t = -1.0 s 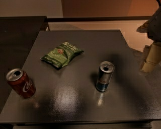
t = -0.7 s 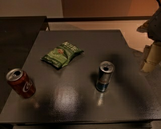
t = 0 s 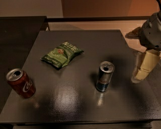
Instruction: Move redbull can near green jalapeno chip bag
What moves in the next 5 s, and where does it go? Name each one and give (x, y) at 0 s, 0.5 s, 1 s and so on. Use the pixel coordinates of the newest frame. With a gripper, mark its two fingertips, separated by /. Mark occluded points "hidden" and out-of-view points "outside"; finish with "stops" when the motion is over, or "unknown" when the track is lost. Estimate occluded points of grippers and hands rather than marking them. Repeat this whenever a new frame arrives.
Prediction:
blue and silver Red Bull can: (105, 77) (105, 77) (105, 77) (105, 77) (105, 77) (103, 72) (100, 63) (92, 55) (85, 47) (83, 48) (83, 48)
robot gripper: (134, 81)/(126, 37) (123, 88)/(111, 44) (118, 92)/(104, 48) (113, 91)/(101, 53) (106, 83)/(99, 63) (101, 75)/(99, 61) (98, 65)/(97, 51) (90, 56)/(90, 44) (81, 47)/(83, 36) (79, 48)/(81, 37) (79, 48)/(81, 38)

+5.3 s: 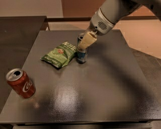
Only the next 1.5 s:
robot gripper: (79, 48)/(81, 38) (79, 50)/(81, 40) (78, 53)/(81, 40) (78, 56)/(80, 39)

